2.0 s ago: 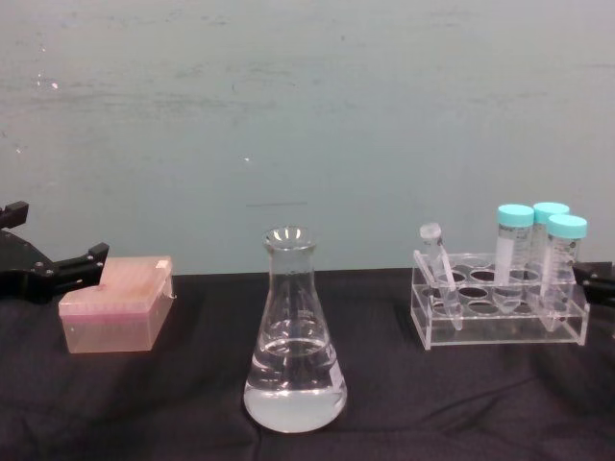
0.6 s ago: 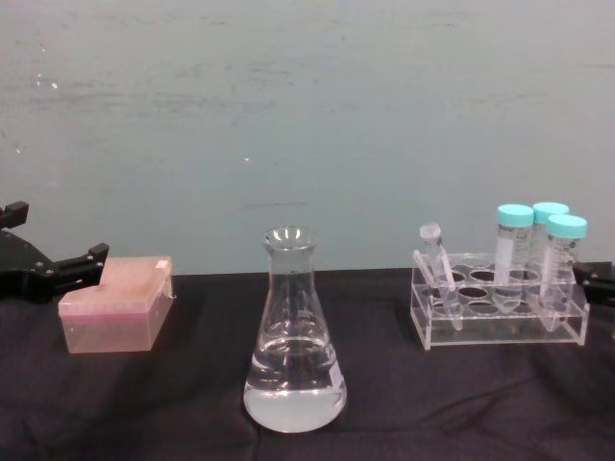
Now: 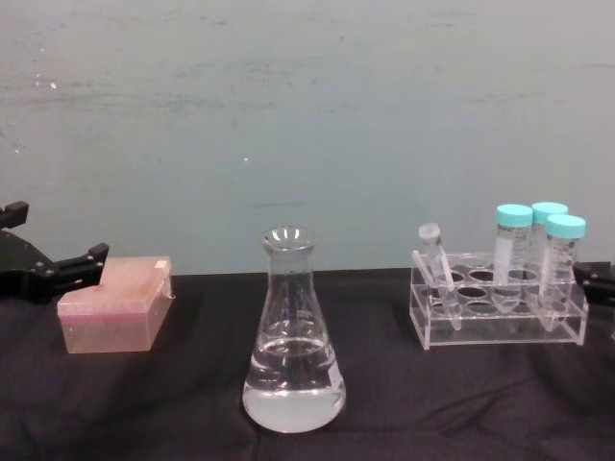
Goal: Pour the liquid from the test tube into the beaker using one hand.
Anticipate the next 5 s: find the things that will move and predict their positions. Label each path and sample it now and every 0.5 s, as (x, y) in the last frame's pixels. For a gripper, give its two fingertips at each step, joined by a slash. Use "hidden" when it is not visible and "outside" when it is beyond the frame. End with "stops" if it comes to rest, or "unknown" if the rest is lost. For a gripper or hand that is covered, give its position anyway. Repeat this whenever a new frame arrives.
right gripper: (578, 272)/(613, 221) (527, 252)/(584, 203) (464, 228)/(526, 180) (417, 229)/(476, 181) (400, 249)/(456, 200) (397, 256)/(453, 207) (400, 260)/(456, 214) (402, 260)/(453, 217) (408, 254)/(447, 222) (420, 246)/(444, 231) (421, 245)/(445, 231)

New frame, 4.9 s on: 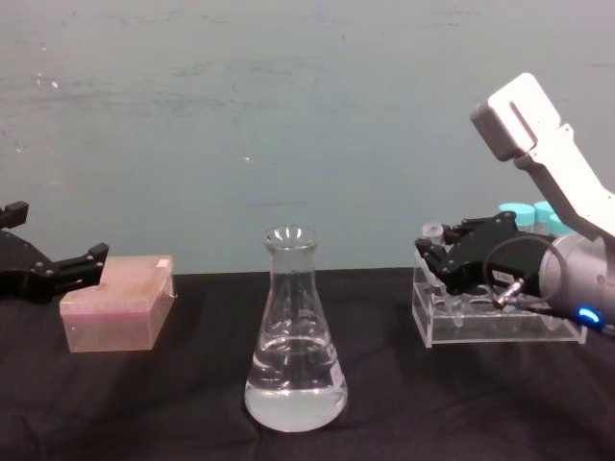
small clear test tube: (446, 275) (445, 275) (442, 257) (431, 210) (411, 198) (390, 197) (371, 194) (364, 183) (359, 180) (355, 176) (353, 171)
right gripper: (421, 245)/(445, 231) (421, 244)/(445, 231) (419, 227)/(443, 214) (410, 179)/(435, 166) (382, 174)/(404, 157) (351, 181)/(367, 158) (323, 188)/(334, 160) (316, 183)/(324, 154) (308, 183)/(315, 153) (305, 183)/(311, 153) (303, 183)/(308, 153)

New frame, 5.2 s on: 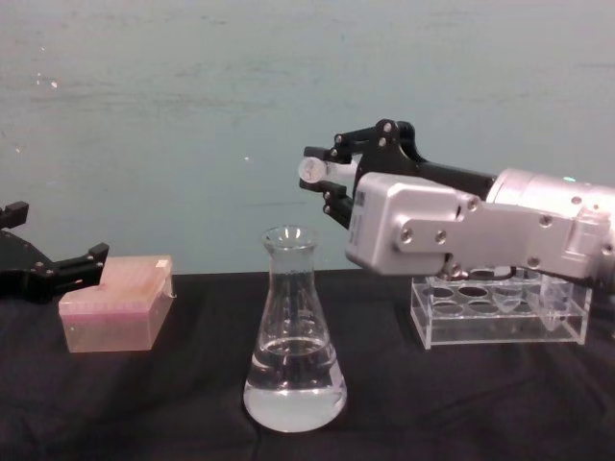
small clear test tube: (352, 169) (351, 167) (348, 168) (345, 170) (341, 173) (341, 173) (340, 173) (340, 173) (340, 172) (354, 160) (367, 148)
right gripper: (302, 183)/(307, 153) (301, 185)/(304, 153) (299, 189)/(301, 158) (297, 195)/(297, 163) (295, 200)/(294, 168) (296, 200)/(294, 169) (297, 201)/(293, 171) (298, 202)/(293, 172) (298, 201)/(293, 171) (311, 175)/(315, 147) (324, 149)/(336, 122)

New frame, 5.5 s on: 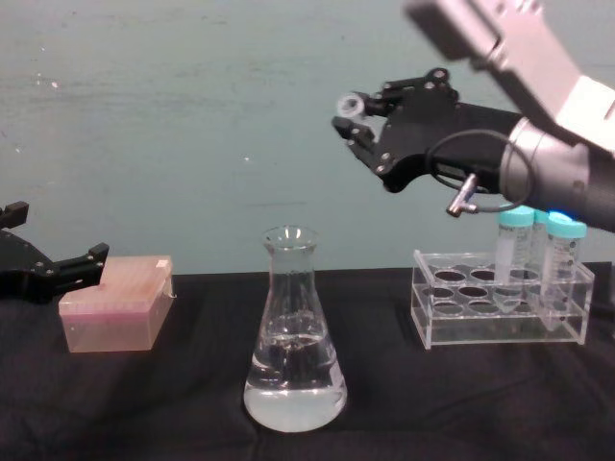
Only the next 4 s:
small clear test tube: (381, 136) (404, 165) (428, 193) (452, 222) (447, 231) (443, 243) (443, 250) (447, 268) (451, 277)
right gripper: (336, 124)/(357, 98) (369, 144)/(392, 124) (402, 165)/(427, 150) (434, 185)/(461, 177) (430, 195)/(456, 186) (427, 206)/(454, 199) (427, 213)/(453, 206) (415, 217)/(457, 202) (406, 221)/(464, 198)

